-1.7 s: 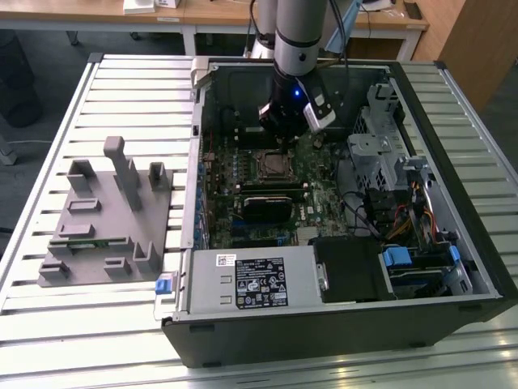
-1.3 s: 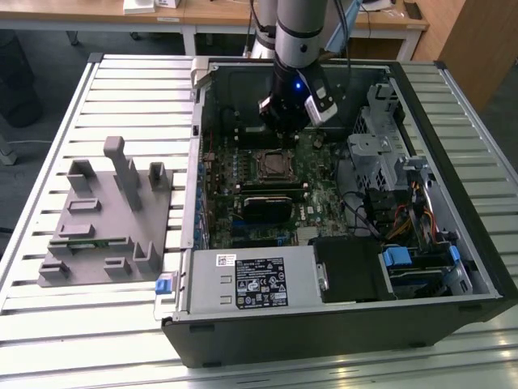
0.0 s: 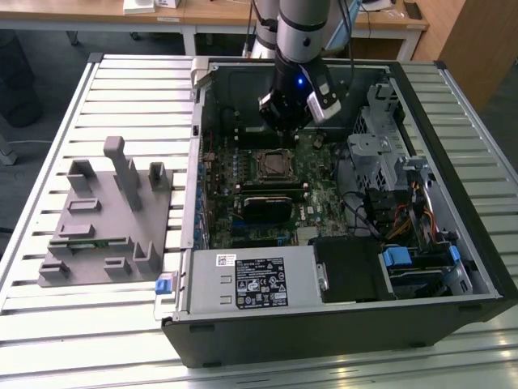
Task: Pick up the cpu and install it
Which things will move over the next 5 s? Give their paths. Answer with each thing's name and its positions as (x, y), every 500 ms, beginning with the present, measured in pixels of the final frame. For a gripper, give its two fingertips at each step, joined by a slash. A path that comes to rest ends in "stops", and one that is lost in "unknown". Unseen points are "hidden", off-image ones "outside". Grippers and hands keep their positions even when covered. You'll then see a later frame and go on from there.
black robot gripper: (285, 146)/(288, 146) (285, 149)/(288, 149) (285, 156)/(288, 156) (285, 164)/(288, 164) (286, 165)/(289, 165) (283, 168)/(286, 168) (279, 170)/(283, 170) (274, 171)/(277, 171) (268, 173)/(272, 173) (266, 175)/(270, 175) (265, 178)/(269, 178)

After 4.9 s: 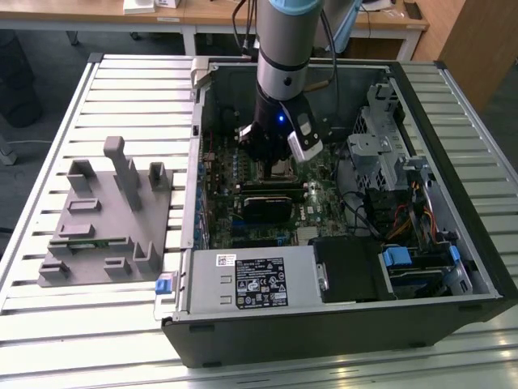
black robot gripper: (265, 177)/(269, 177) (265, 179)/(269, 179) (265, 180)/(268, 180) (264, 181)/(267, 181) (263, 182)/(266, 182) (262, 185)/(265, 185) (262, 186)/(265, 186) (260, 186)/(264, 186) stops

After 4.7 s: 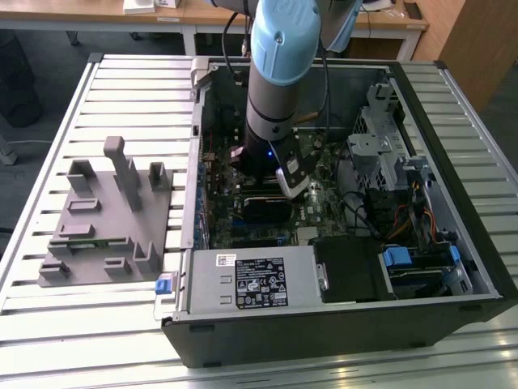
black robot gripper: (257, 185)/(261, 185) (257, 185)/(260, 185) (256, 184)/(260, 184) (256, 184)/(259, 184) (255, 182)/(258, 182) (255, 181)/(258, 181) (254, 180)/(257, 180) (254, 179)/(257, 179) (254, 178)/(257, 178) (254, 174)/(257, 174) (254, 169)/(257, 169)

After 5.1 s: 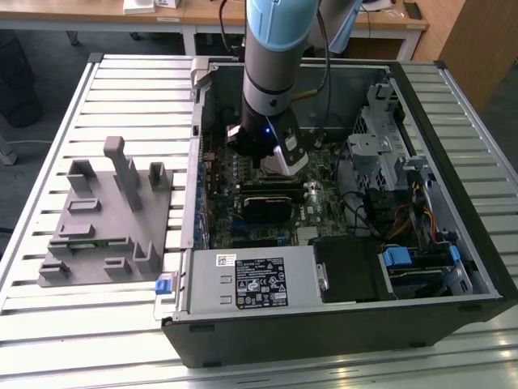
black robot gripper: (254, 168)/(257, 168) (258, 165)/(261, 165) (262, 163)/(265, 163) (266, 160)/(270, 160) (268, 163)/(271, 163) (269, 166)/(272, 166) (269, 168)/(272, 168) (269, 171)/(272, 171) (266, 173)/(270, 173) stops

